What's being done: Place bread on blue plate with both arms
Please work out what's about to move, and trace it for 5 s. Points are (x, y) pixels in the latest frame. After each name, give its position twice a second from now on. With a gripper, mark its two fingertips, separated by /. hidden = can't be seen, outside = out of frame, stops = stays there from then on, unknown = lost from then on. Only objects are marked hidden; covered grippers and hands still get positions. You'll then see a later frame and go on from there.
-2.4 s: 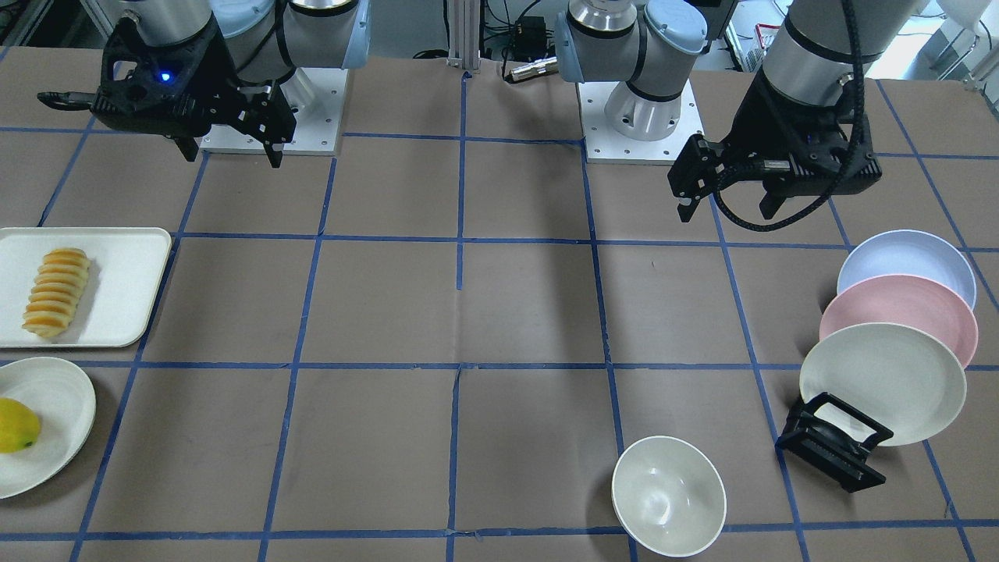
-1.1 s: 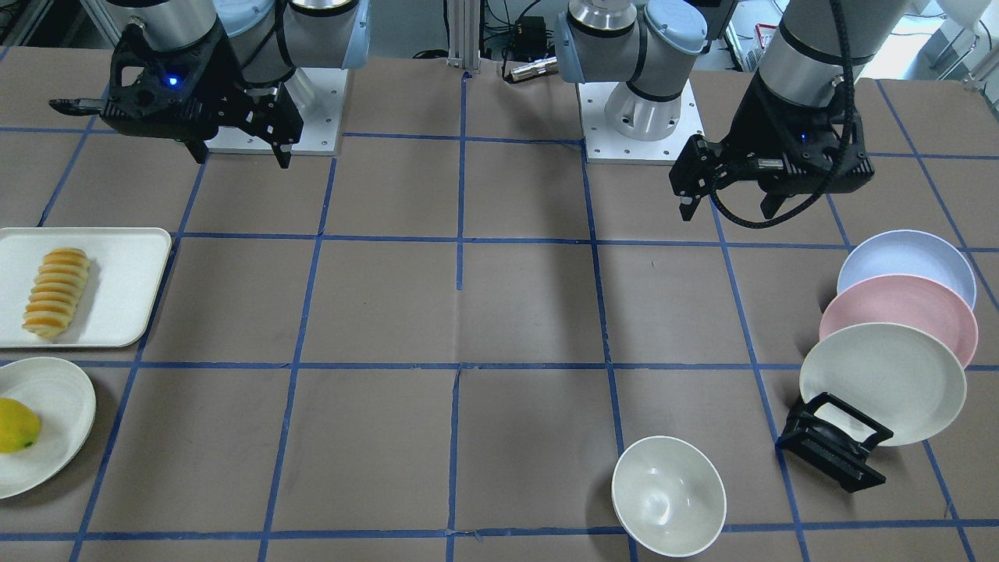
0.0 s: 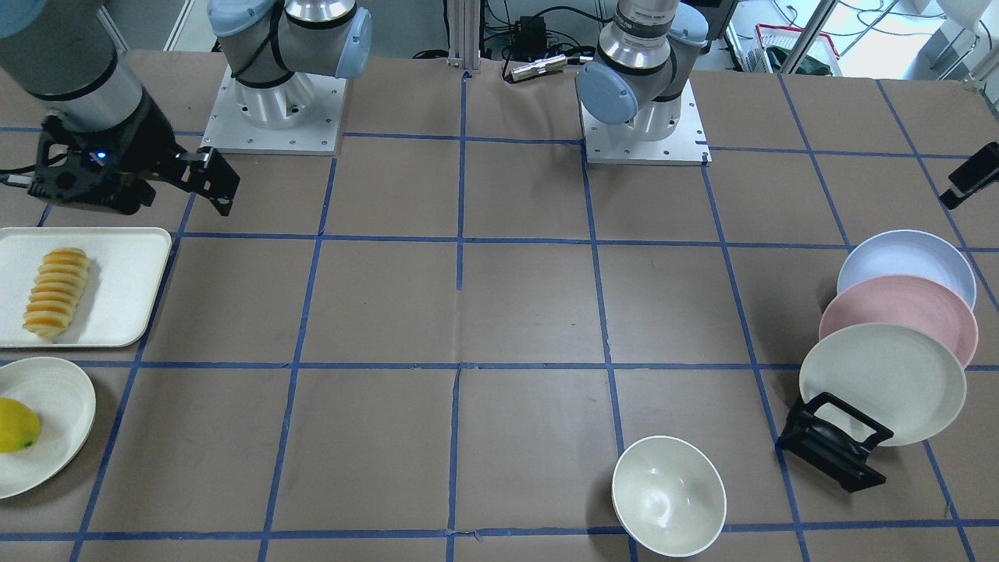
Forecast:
striped bread loaf: (56, 292) (56, 292) (56, 292) (56, 292) (56, 292) (56, 292) (57, 292) (59, 292) (43, 286) (30, 274) (41, 260)
blue plate: (907, 279) (907, 279) (907, 279) (907, 279) (907, 279) (907, 279) (908, 278) (912, 271) (932, 253) (930, 211) (896, 205)
robot's left gripper: (996, 189)/(944, 205) outside/(976, 209) outside/(970, 238) (997, 250)/(953, 262) (982, 258)/(942, 270) (968, 264)/(945, 271) (962, 268)/(961, 268) (968, 264)/(968, 264) (992, 241)/(992, 241) outside (969, 190)/(969, 190)
robot's right gripper: (230, 209)/(159, 201) (141, 229)/(68, 221) (65, 258)/outside (37, 280)/outside (51, 296)/outside (78, 296)/(22, 290) (86, 299)/(31, 293) (80, 298)/(38, 293) (51, 292)/(37, 290) (32, 279)/(23, 278) (43, 265)/(35, 264)

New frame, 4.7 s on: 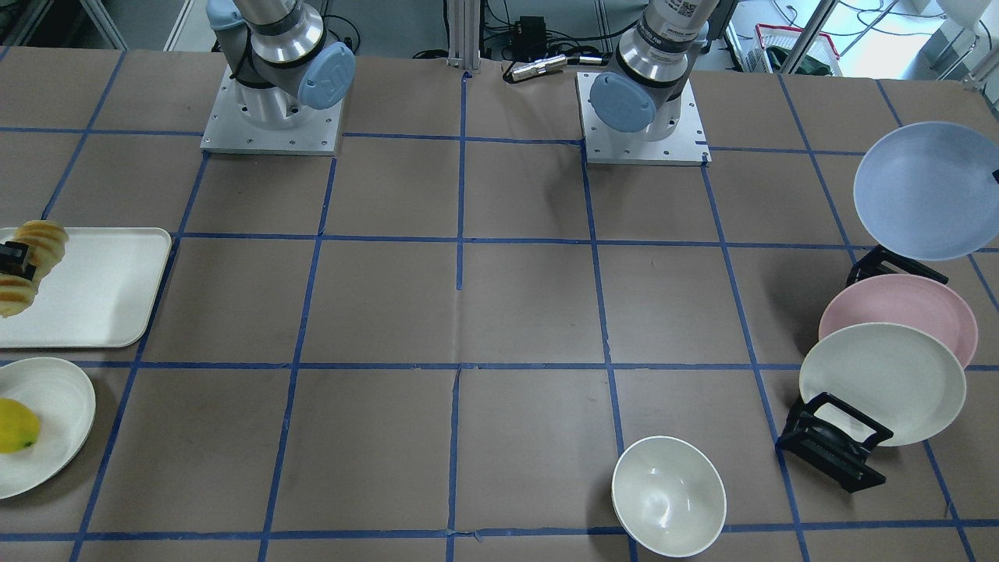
striped bread loaf: (23, 269) (56, 253) (111, 247) (169, 242) (216, 240) (254, 249) (314, 270) (375, 290) (414, 306) (448, 322) (460, 334)
blue plate: (929, 190) (868, 217) (745, 271) (614, 327) (516, 361) (481, 356) (477, 350) (472, 343) stops
robot's left gripper: (996, 181)/(996, 181) (939, 213)/(939, 213) (814, 297)/(814, 297) (662, 349)/(662, 349) (577, 363)/(577, 363) (542, 348)/(542, 348) (534, 337)/(534, 337) (543, 329)/(526, 331) (643, 328)/(594, 334) (756, 263)/(694, 274) (775, 202)/(703, 210)
robot's right gripper: (32, 273)/(24, 272) (60, 258)/(52, 257) (115, 253)/(107, 251) (177, 248)/(169, 246) (218, 246)/(210, 243) (261, 254)/(253, 251) (322, 270)/(314, 268) (378, 288)/(370, 286) (421, 299)/(413, 299) (455, 315)/(448, 314) (467, 331)/(460, 331)

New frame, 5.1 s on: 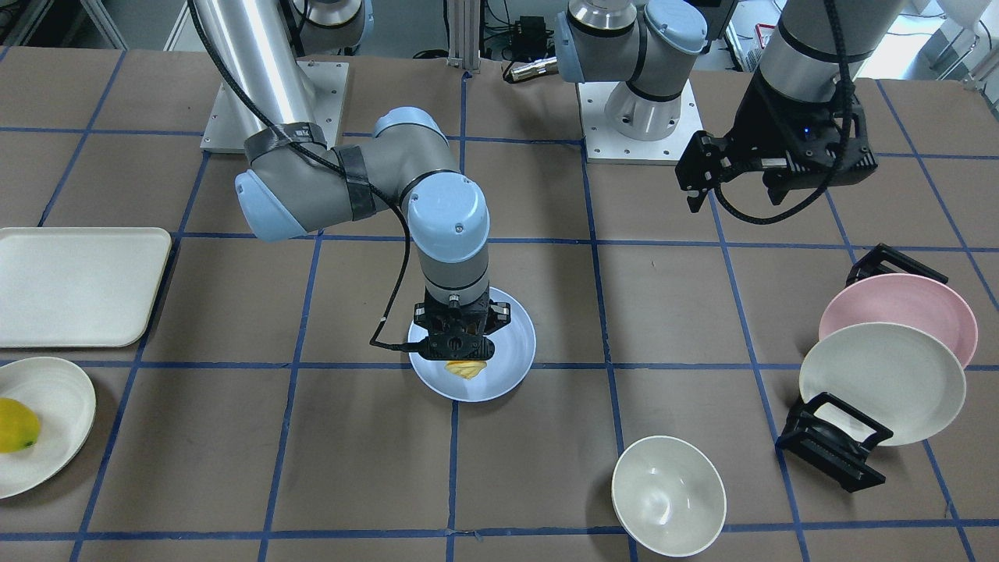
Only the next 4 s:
striped bread loaf: (462, 337) (469, 341) (475, 343) (482, 342) stops
robot's left gripper: (768, 201)/(694, 208) (752, 214)/(677, 215) (737, 211)/(664, 209) (760, 209)/(684, 210) (754, 208)/(680, 209) (743, 208)/(670, 207) (741, 210)/(669, 211) (753, 203)/(679, 207) (753, 193)/(678, 197)
robot's right gripper: (469, 336)/(462, 335) (470, 342)/(464, 342) (490, 339)/(451, 339) (481, 334)/(422, 334) (391, 296)/(324, 295) (332, 230)/(260, 227) (255, 217)/(180, 208) (247, 197)/(170, 187) (275, 190)/(197, 183)

